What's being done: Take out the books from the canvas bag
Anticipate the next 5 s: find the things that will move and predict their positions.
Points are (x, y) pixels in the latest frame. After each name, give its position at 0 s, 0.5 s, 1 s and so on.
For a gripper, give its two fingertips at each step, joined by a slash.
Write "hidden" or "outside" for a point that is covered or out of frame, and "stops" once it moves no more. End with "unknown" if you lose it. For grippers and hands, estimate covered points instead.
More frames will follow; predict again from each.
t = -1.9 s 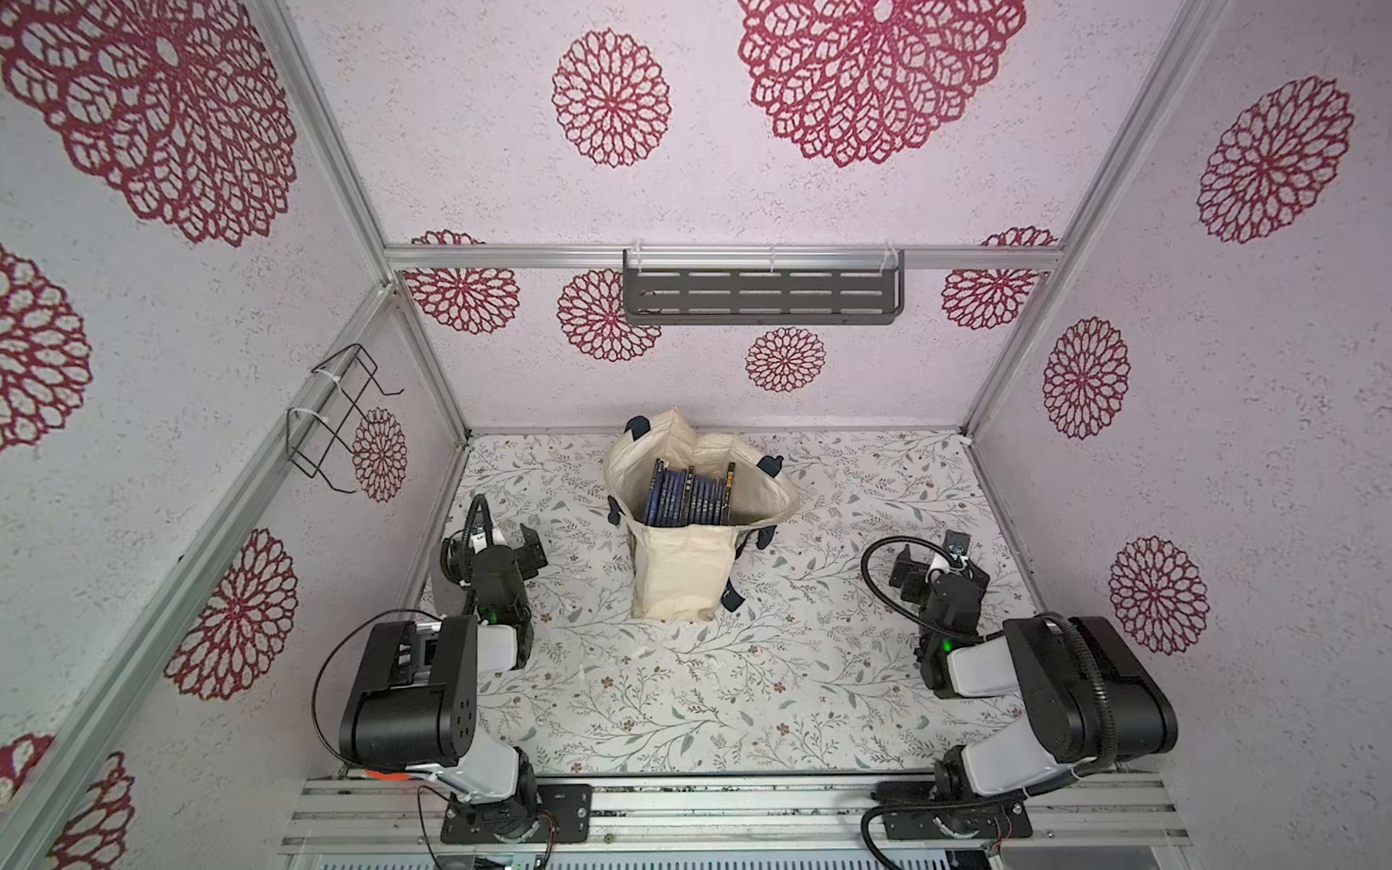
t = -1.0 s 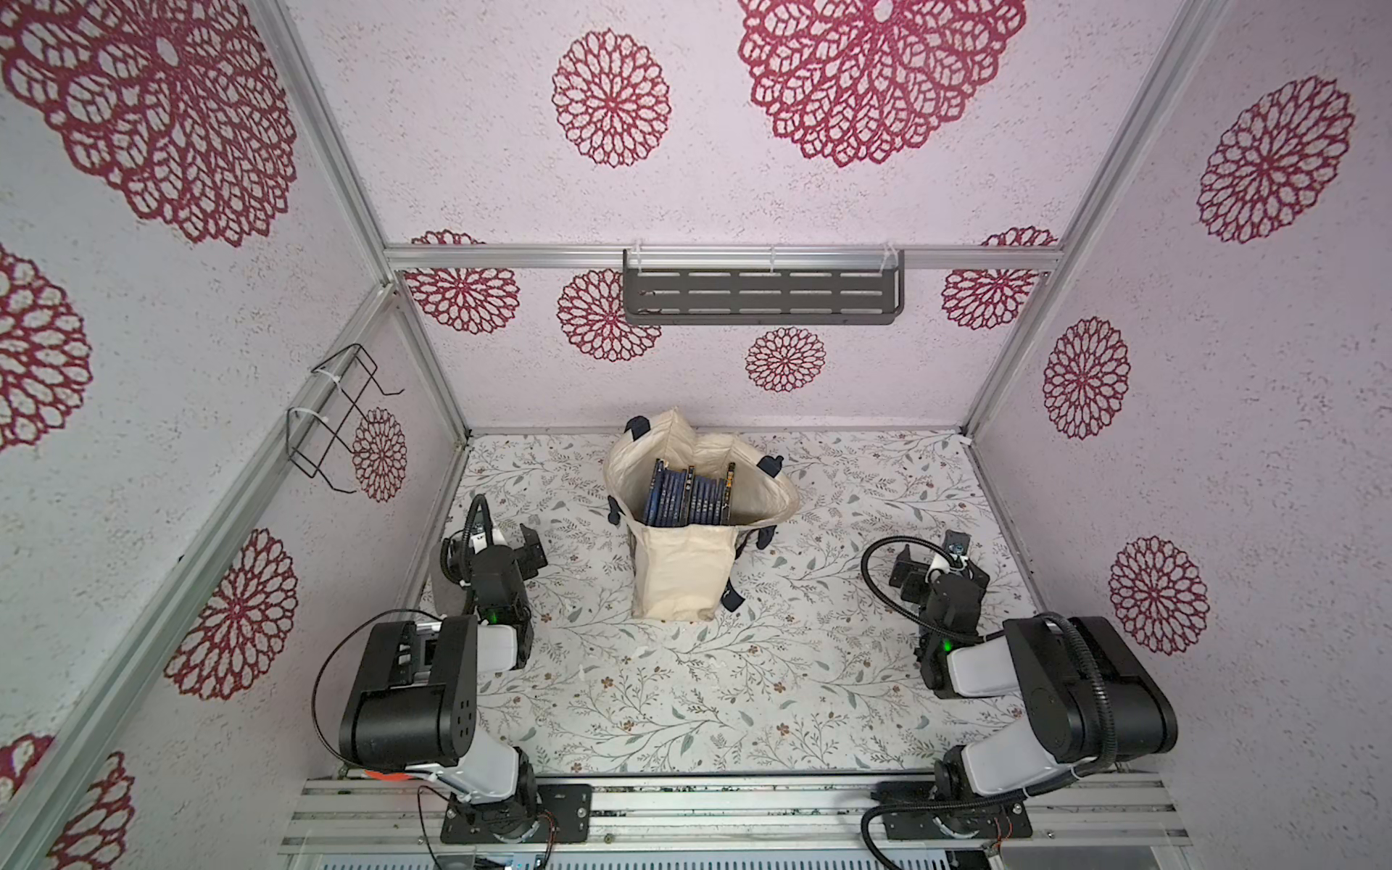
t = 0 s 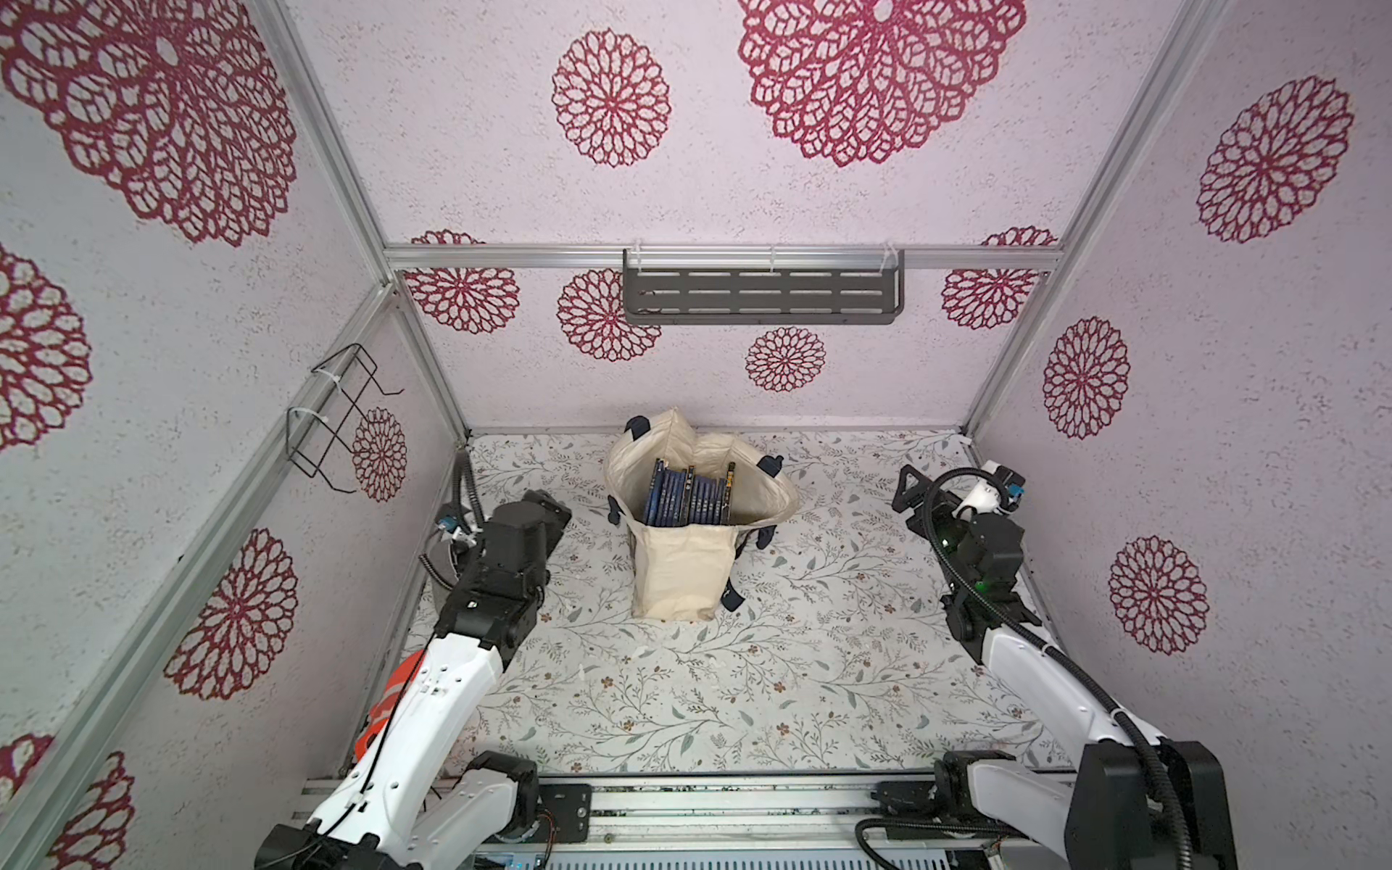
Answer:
cream canvas tote bag: (694, 515) (694, 515) (694, 515) (694, 515) (687, 515) (661, 520) (654, 529) (650, 535) (654, 535) (658, 526) (713, 503)
black book: (726, 502) (726, 502) (726, 502) (726, 502) (724, 500) (670, 518) (673, 526) (676, 531) (678, 533) (687, 521) (719, 532)
blue book: (657, 498) (657, 498) (657, 498) (657, 498) (657, 498) (626, 500) (620, 507) (616, 511) (617, 511) (633, 494) (695, 474)
stack of dark blue books: (689, 500) (689, 500) (689, 500) (689, 500) (687, 500) (644, 507) (641, 515) (639, 520) (641, 522) (655, 503) (701, 502)
robot's left gripper: (514, 543)/(543, 494) (604, 566)/(630, 509) (644, 570)/(669, 513) (658, 558)/(678, 505) (662, 545)/(663, 543) (600, 576)/(602, 575) (579, 580)/(581, 579) (587, 574)/(590, 574) (591, 573)/(593, 573) (604, 544)/(605, 544) (636, 479)/(637, 478)
robot's right gripper: (905, 469)/(944, 494) (855, 466)/(903, 485) (831, 471)/(884, 482) (793, 457)/(849, 454) (770, 447)/(825, 435) (737, 463)/(788, 438) (698, 443)/(747, 409) (676, 449)/(713, 410) (698, 450)/(718, 425) (710, 439)/(712, 438) (799, 460)/(801, 460)

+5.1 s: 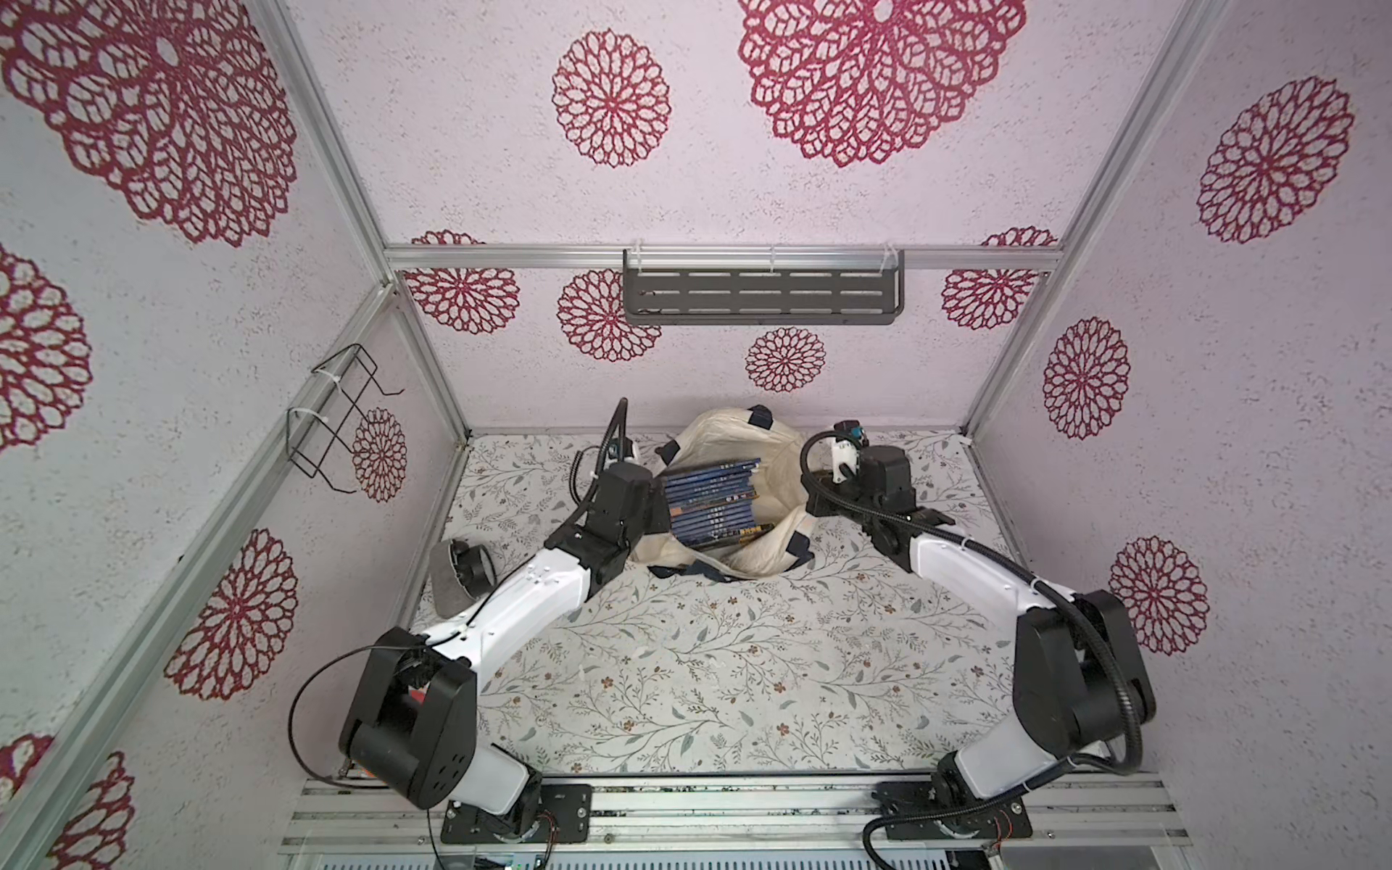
cream canvas tote bag: (726, 498) (733, 555) (730, 545) (726, 536) stops
black book: (726, 535) (731, 585) (728, 581) stops
blue book: (709, 470) (720, 524) (716, 528) stops
stack of dark blue books: (711, 502) (716, 568) stops
robot's left gripper: (650, 495)/(652, 495) (660, 566)/(662, 567) (657, 564)/(658, 564) (658, 565)/(659, 565) (667, 570)/(669, 571) stops
robot's right gripper: (804, 477)/(806, 477) (829, 545)/(831, 545) (799, 516)/(800, 517) (795, 512)/(819, 520) (796, 537)/(829, 556) (734, 580)/(755, 593) (724, 577)/(737, 588) (725, 576)/(733, 584) (725, 574)/(729, 579) (744, 580)/(749, 585) (732, 580)/(746, 592)

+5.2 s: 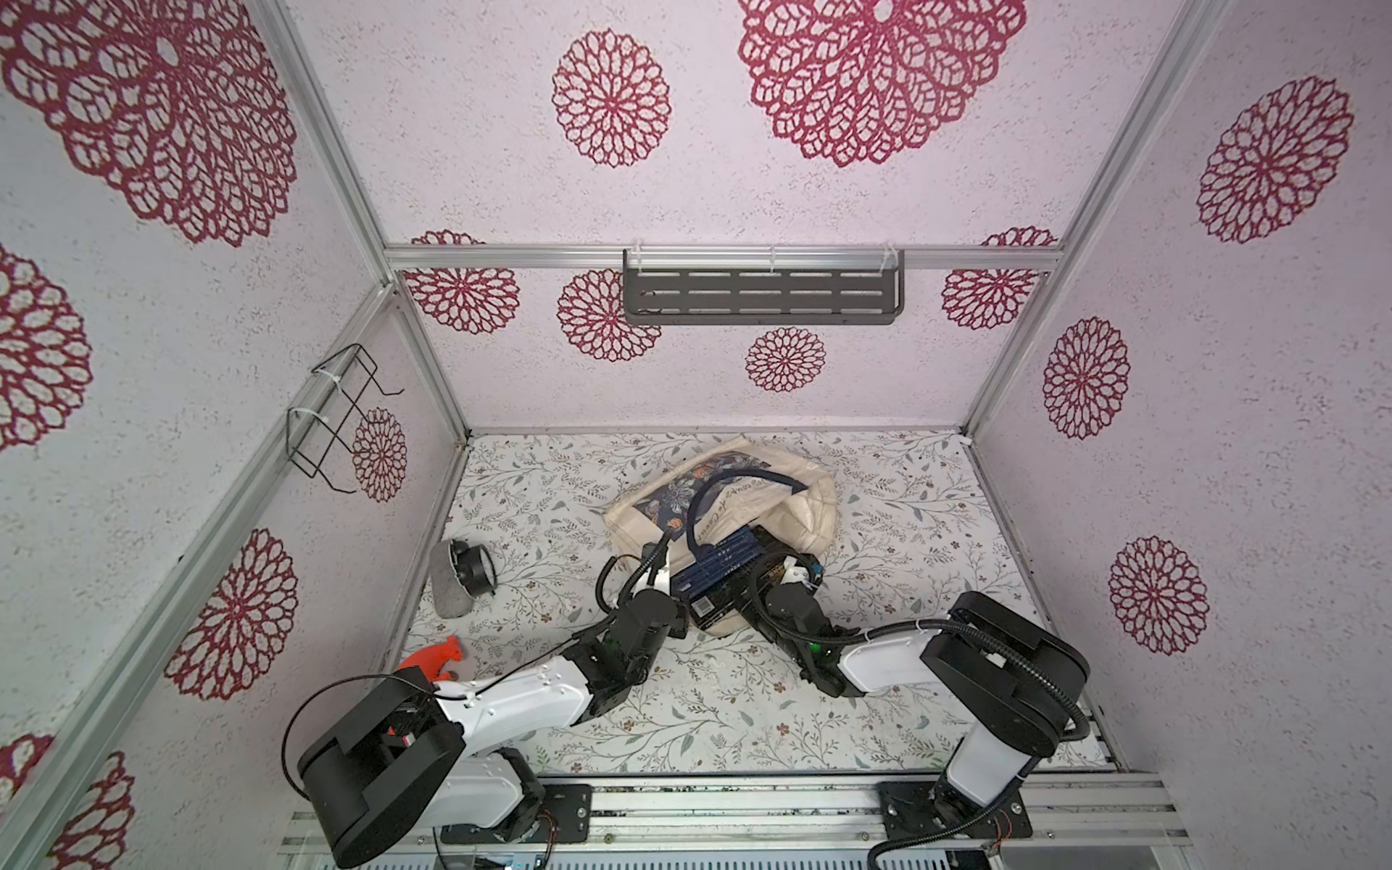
black book: (735, 574) (753, 573) (806, 560) (914, 528) (925, 543) (919, 557) (914, 566) (906, 568) (900, 556) (896, 533) (898, 532)
robot's right gripper: (734, 584)/(738, 588) (753, 582)/(757, 586) (785, 566)/(791, 568) (897, 544)/(903, 547) (917, 559)/(921, 564) (914, 573)/(917, 579) (910, 578)/(913, 584) (905, 582)/(907, 588) (903, 567)/(905, 573) (899, 543)/(901, 549) (897, 537)/(906, 564)

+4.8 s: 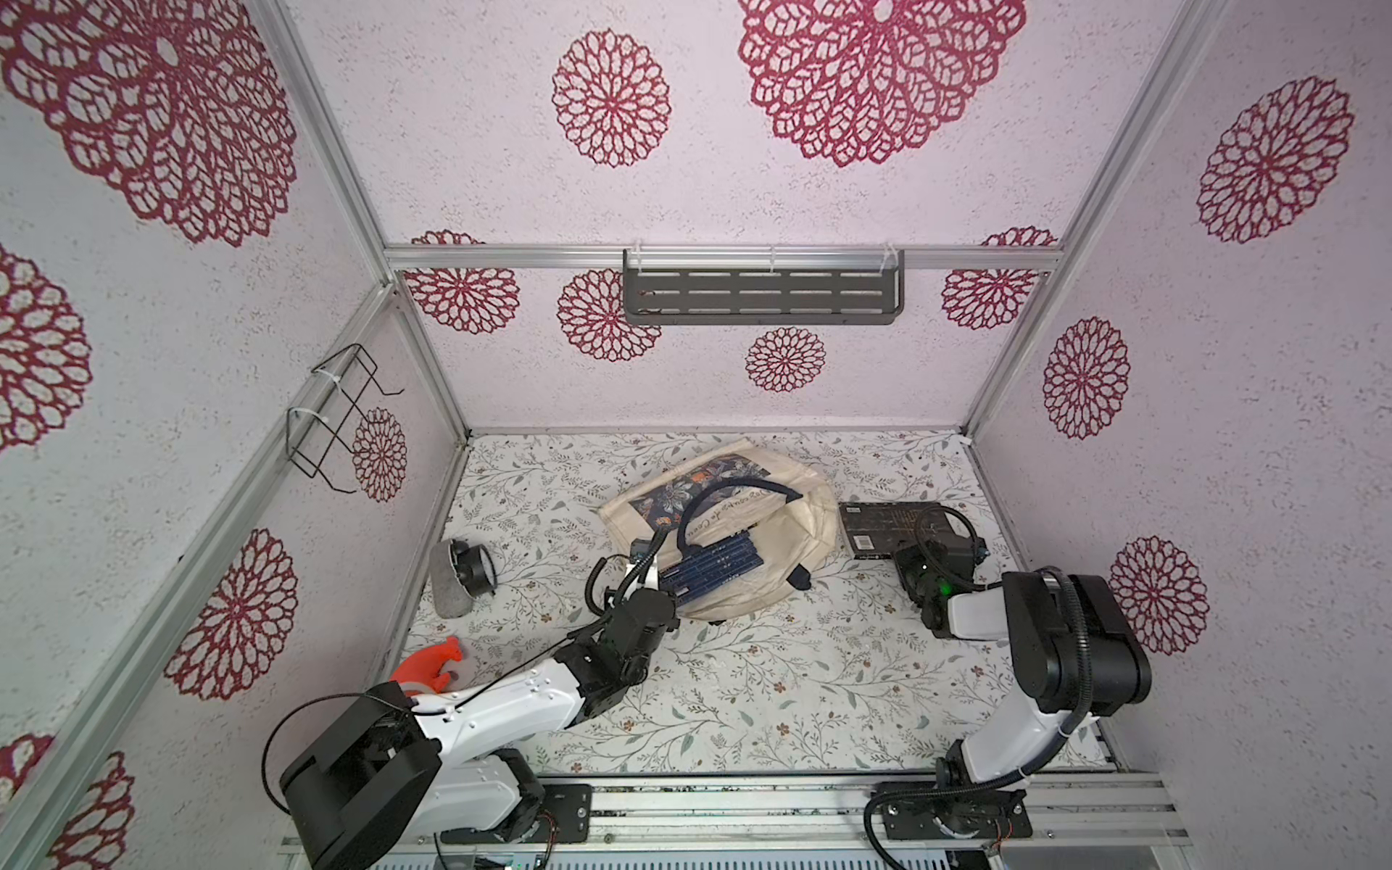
robot's right gripper: (898, 539)/(904, 555) (906, 543)/(917, 576) (846, 538)/(862, 563) (749, 555)/(766, 569) (713, 543)/(730, 554) (704, 530)/(718, 541) (706, 523)/(719, 533) (702, 513)/(710, 519) (696, 506)/(707, 514) (704, 524)/(714, 533) (697, 512)/(705, 519)

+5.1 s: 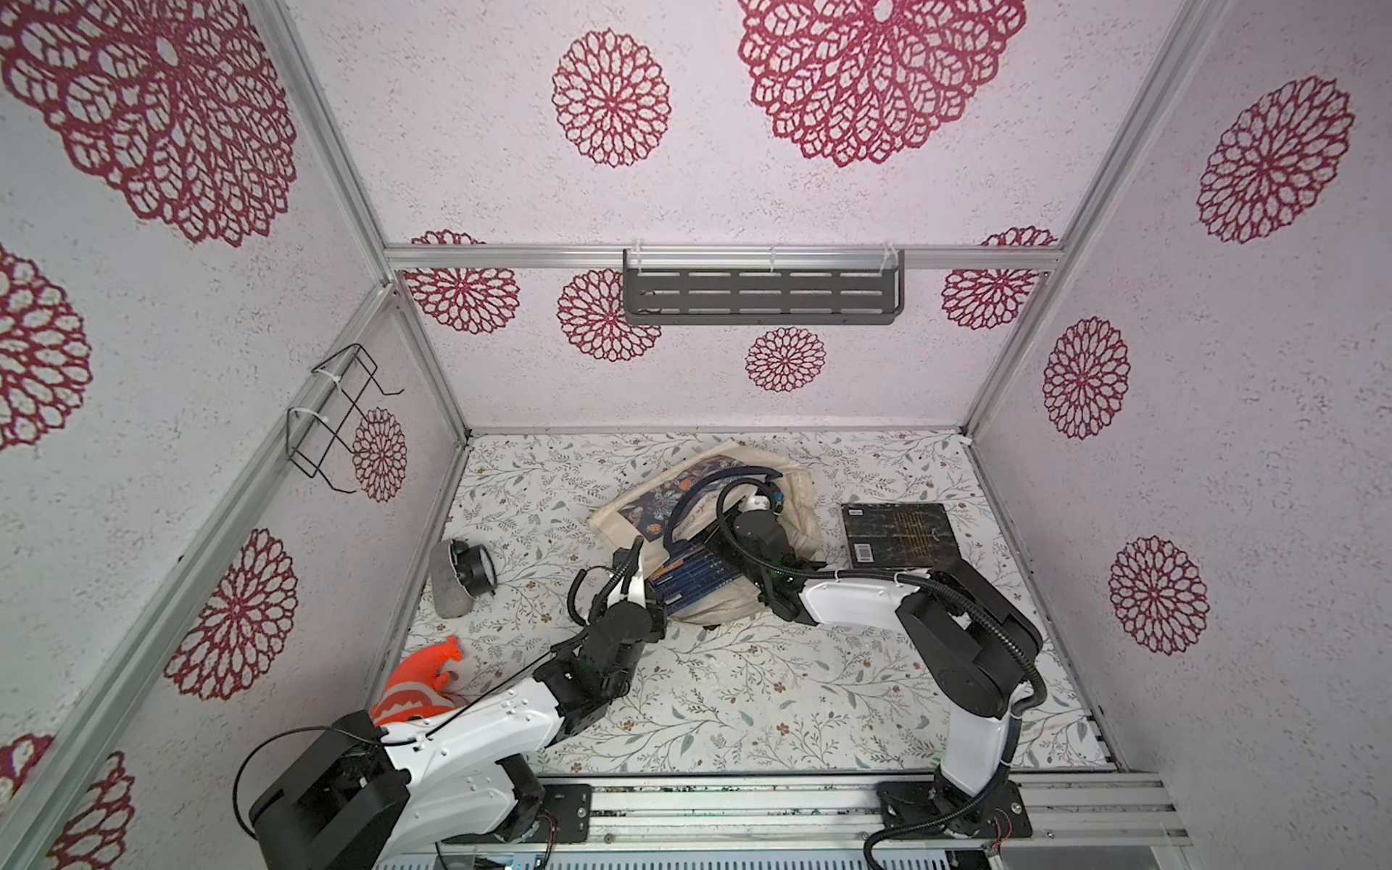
blue book: (700, 550) (700, 548) (702, 550) (703, 551) (719, 551) (789, 544) (859, 537) (922, 532) (936, 537) (924, 539) (911, 542)
robot's right gripper: (699, 513)/(704, 518) (704, 509)/(706, 511) (716, 525)/(726, 534) (710, 529)/(720, 538) (722, 533)/(723, 536) (751, 566)/(754, 567) (818, 570)/(820, 569) (914, 562)/(917, 565) (922, 553)/(924, 556) (913, 560)/(914, 564) (901, 551)/(902, 556)

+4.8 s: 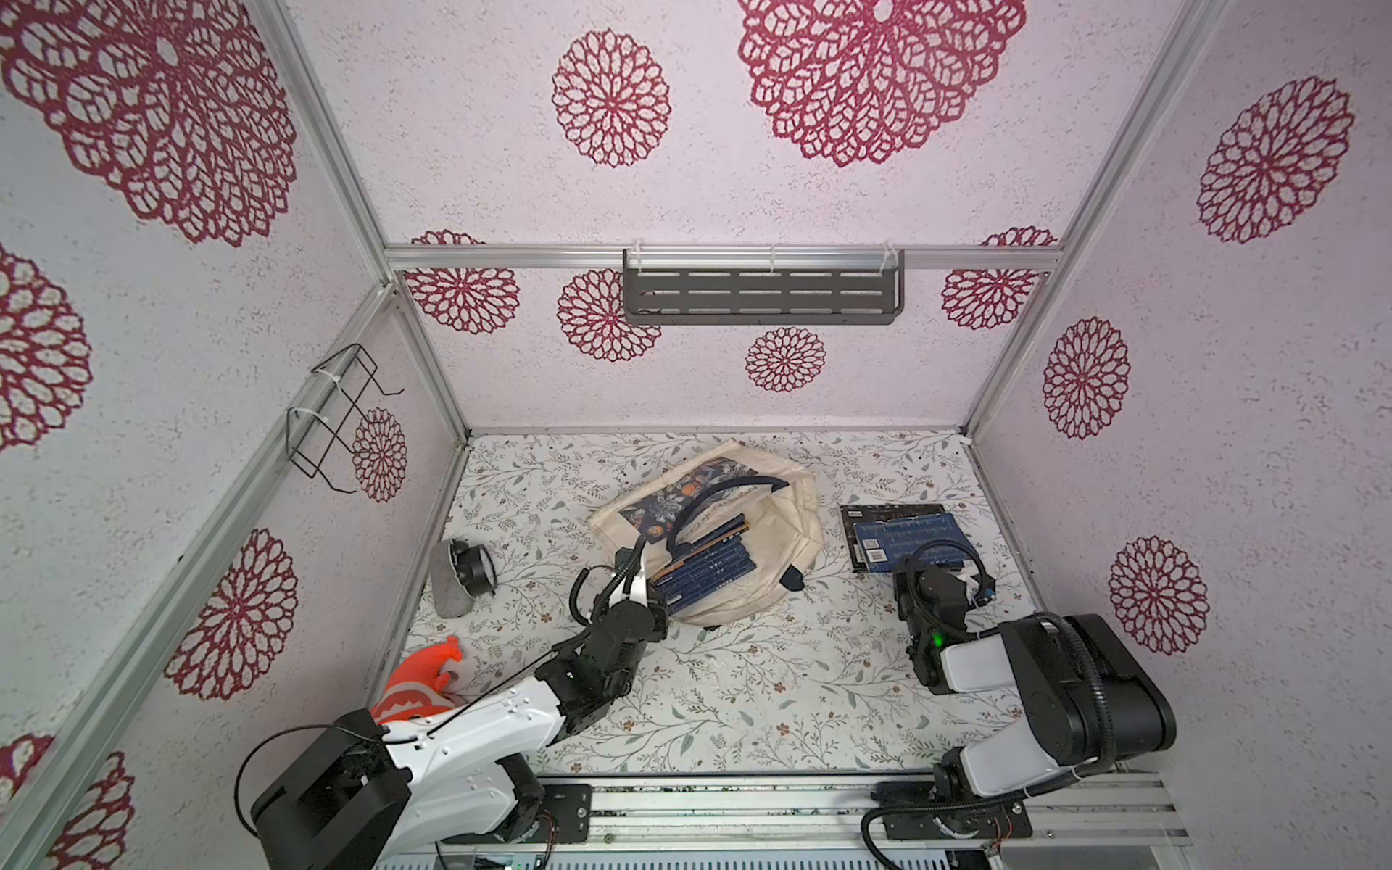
robot's right gripper: (906, 557)/(906, 561) (899, 551)/(900, 567) (892, 547)/(893, 574) (890, 542)/(895, 573) (883, 521)/(894, 553) (787, 549)/(806, 568) (715, 546)/(733, 559) (689, 535)/(705, 546) (687, 515)/(703, 526) stops

